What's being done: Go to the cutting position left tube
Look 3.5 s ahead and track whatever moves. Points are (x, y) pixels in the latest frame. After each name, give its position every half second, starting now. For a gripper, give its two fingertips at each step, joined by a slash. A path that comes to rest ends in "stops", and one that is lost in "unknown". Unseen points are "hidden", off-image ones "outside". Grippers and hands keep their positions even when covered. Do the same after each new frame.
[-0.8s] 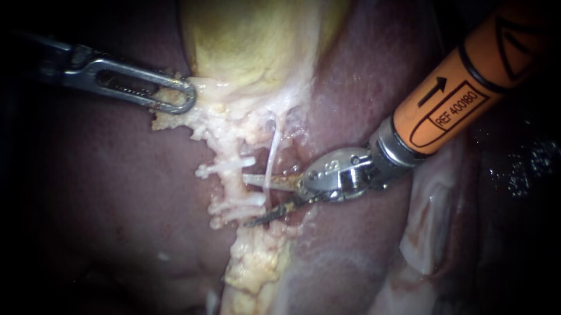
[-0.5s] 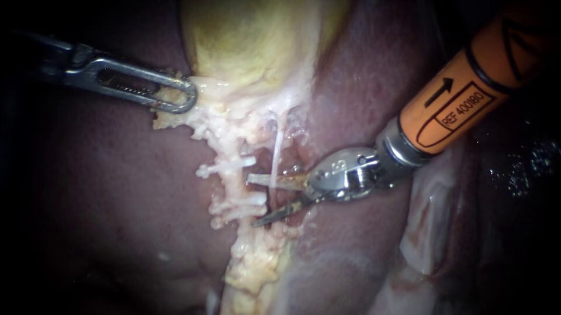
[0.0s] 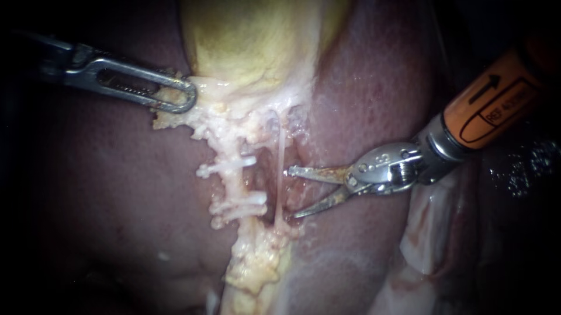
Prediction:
thick pale tube with white clips: (233, 181) (232, 181) (231, 181) (231, 181) (227, 182) (222, 183) (217, 184) (211, 187)
right gripper: (288, 171)/(294, 216) (278, 174)/(283, 221) (261, 174)/(263, 220) (244, 173)/(243, 218) (222, 175)/(222, 220) (198, 178)/(199, 222) (174, 181)/(177, 224) (161, 184)/(164, 227)

